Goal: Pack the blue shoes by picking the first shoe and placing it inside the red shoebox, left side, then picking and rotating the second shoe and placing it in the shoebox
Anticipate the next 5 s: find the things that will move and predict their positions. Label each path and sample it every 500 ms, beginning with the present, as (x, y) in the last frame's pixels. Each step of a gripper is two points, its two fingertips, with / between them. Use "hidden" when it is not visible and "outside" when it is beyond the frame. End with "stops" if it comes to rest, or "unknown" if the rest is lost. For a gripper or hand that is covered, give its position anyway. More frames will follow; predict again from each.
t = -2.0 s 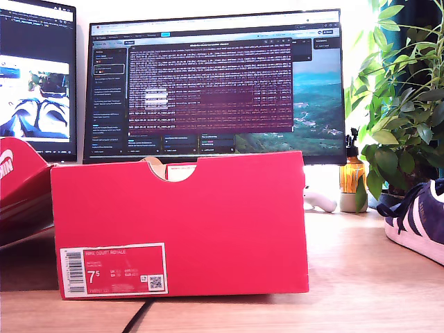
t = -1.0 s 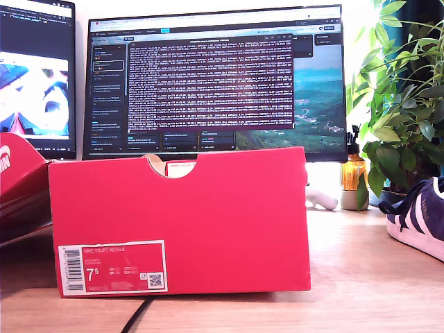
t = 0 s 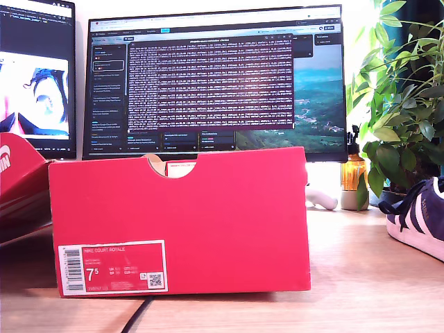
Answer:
blue sneaker with white stripes: (429, 219) (429, 219) (429, 219) (429, 219) (429, 219) (429, 219) (429, 219) (430, 216) (396, 164) (332, 151) (262, 150)
right gripper: outside outside (441, 163)/(443, 158) (421, 212)/(425, 205) (411, 166)/(416, 161) (434, 188)/(436, 179) (442, 232)/(436, 219) (442, 235)/(434, 224) (373, 179)/(393, 177) (298, 157)/(325, 162) (227, 147)/(253, 159)

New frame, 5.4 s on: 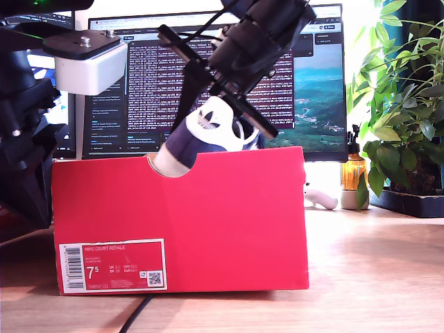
blue sneaker with white stripes: (207, 149) (166, 163) (160, 195) (160, 203) (160, 203) (160, 203) (160, 203) (159, 203) (159, 203) (160, 204) hidden
right gripper: (170, 139)/(196, 156) (119, 151)/(149, 175) (123, 189)/(150, 210) (115, 184)/(152, 208) (129, 154)/(156, 170) (151, 144)/(180, 159) (183, 179)/(205, 183) (185, 205)/(205, 209) (183, 213)/(199, 216) (188, 208)/(197, 210) (171, 200)/(179, 202)

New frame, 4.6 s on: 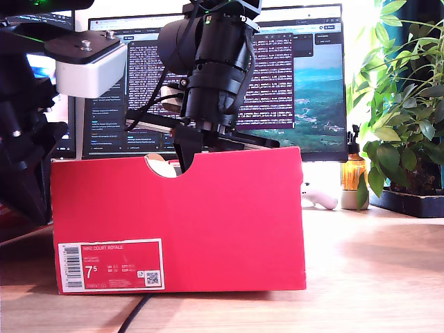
left gripper: (43, 225)/(50, 222) (40, 225)/(47, 221) (41, 226)/(48, 223) (42, 227)/(49, 223) (47, 230)/(54, 226) (57, 236)/(63, 232) (62, 238)/(67, 235) (64, 240)/(69, 236) stops
right gripper: (189, 207)/(197, 209) (169, 199)/(177, 201) (172, 189)/(185, 193) (161, 134)/(190, 141) (204, 83)/(232, 93) (320, 88)/(339, 88) (409, 108)/(415, 101) (443, 108)/(443, 101) outside outside outside

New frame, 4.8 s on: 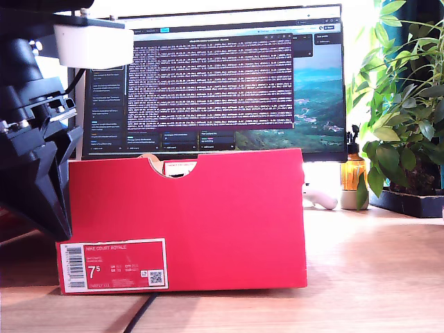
blue sneaker with white stripes: hidden (443, 215) (424, 123) (391, 65) (357, 17) (306, 72) (255, 127) (255, 158) (259, 179) (253, 178) hidden
left gripper: (65, 241)/(71, 237) (65, 241)/(71, 237) (65, 241)/(71, 237) (65, 241)/(71, 237) (65, 241)/(71, 237) (65, 241)/(71, 237) (65, 241)/(71, 237) (63, 239)/(68, 235) (61, 237)/(67, 234) (62, 238)/(67, 234) (54, 230)/(60, 227)
right gripper: outside outside outside outside (387, 15)/(400, 21) (319, 66)/(332, 73) (252, 117)/(264, 124) (243, 149)/(253, 155) (240, 170)/(250, 175) (232, 170)/(242, 173) (231, 163)/(239, 161)

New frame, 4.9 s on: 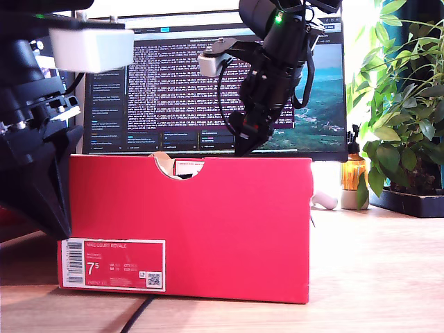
left gripper: (65, 239)/(70, 236) (28, 208)/(35, 204) (22, 142)/(28, 138) (39, 79)/(45, 75) (38, 80)/(43, 75) (23, 111)/(28, 107) (8, 142)/(12, 139) outside outside outside outside
right gripper: (228, 173)/(237, 171) (239, 137)/(245, 134) (267, 130)/(272, 127) (330, 126)/(336, 123) outside outside outside outside outside outside outside

